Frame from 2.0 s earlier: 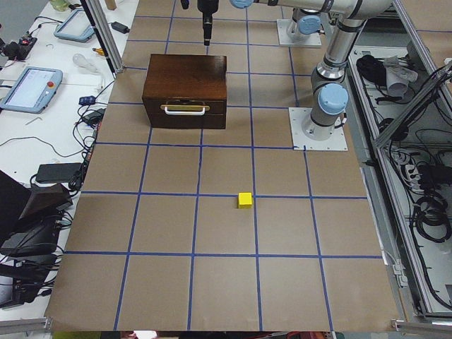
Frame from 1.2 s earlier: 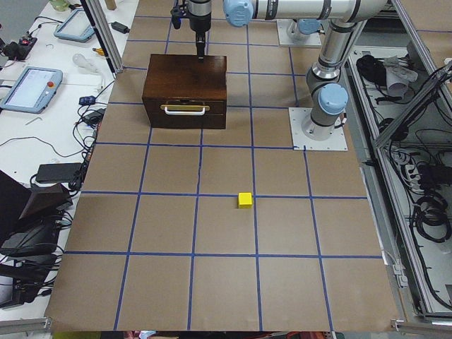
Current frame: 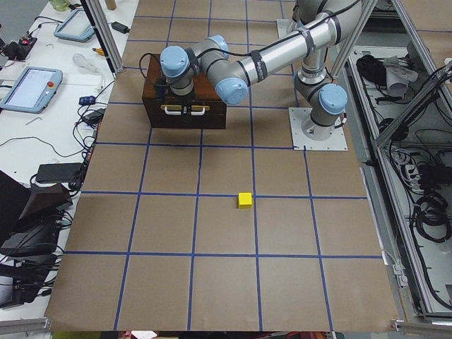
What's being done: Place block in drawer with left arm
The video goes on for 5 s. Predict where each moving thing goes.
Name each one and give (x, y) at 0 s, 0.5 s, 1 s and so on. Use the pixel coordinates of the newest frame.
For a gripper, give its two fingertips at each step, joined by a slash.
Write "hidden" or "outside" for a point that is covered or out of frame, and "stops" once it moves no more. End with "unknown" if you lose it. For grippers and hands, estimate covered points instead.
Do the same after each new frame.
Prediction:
wooden drawer with white handle: (185, 107) (185, 107) (185, 107) (185, 107) (185, 107) (185, 107) (185, 107) (185, 110) (185, 114) (185, 116) (185, 118)
robot's left gripper: (190, 117)/(191, 97) (189, 128)/(190, 108) (189, 129)/(190, 109) (188, 129)/(188, 110) (188, 131)/(188, 112) (187, 132)/(187, 113) (186, 135)/(186, 115) (187, 139)/(187, 120) (189, 146)/(189, 126) (191, 150)/(189, 131) (192, 153)/(190, 133)

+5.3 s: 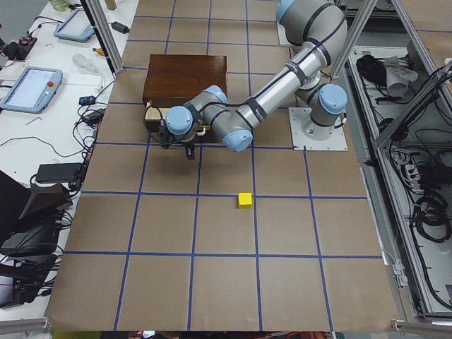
robot's left gripper: (192, 154)/(190, 133) (191, 152)/(190, 132) (194, 149)/(195, 128) (208, 170)/(218, 150) (226, 192)/(244, 179) (229, 199)/(250, 195) (236, 200)/(257, 199) (234, 200)/(255, 199) (233, 199)/(254, 198) (233, 203)/(254, 201) (233, 203)/(253, 201)

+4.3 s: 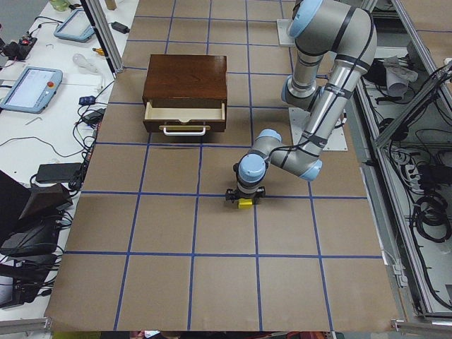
yellow block: (245, 200) (245, 200) (245, 200) (244, 201) (239, 191) (233, 178) (226, 166) (209, 130) (194, 103) (188, 110) (186, 112)
robot's left gripper: (233, 201)/(254, 200) (233, 203)/(253, 201) (234, 203)/(251, 202) (237, 203)/(249, 202) (237, 203)/(249, 202) (232, 194)/(244, 193) (214, 158)/(228, 157) (196, 118)/(210, 118) (189, 105)/(201, 105) (184, 111)/(196, 111) (181, 114)/(194, 114)

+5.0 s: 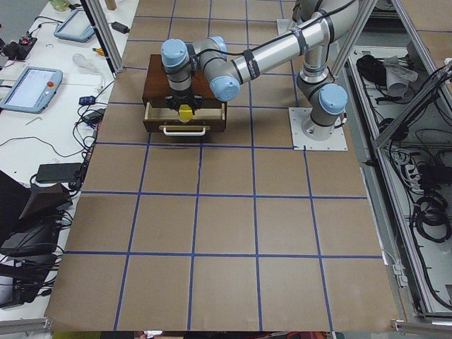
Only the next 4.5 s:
robot's left gripper: (181, 114)/(193, 114) (182, 113)/(194, 113) (181, 113)/(193, 113) (179, 113)/(195, 113) (178, 107)/(199, 106) (185, 84)/(206, 79) (196, 57)/(214, 47) (203, 55)/(213, 41) (207, 50)/(210, 35) (201, 55)/(203, 41)

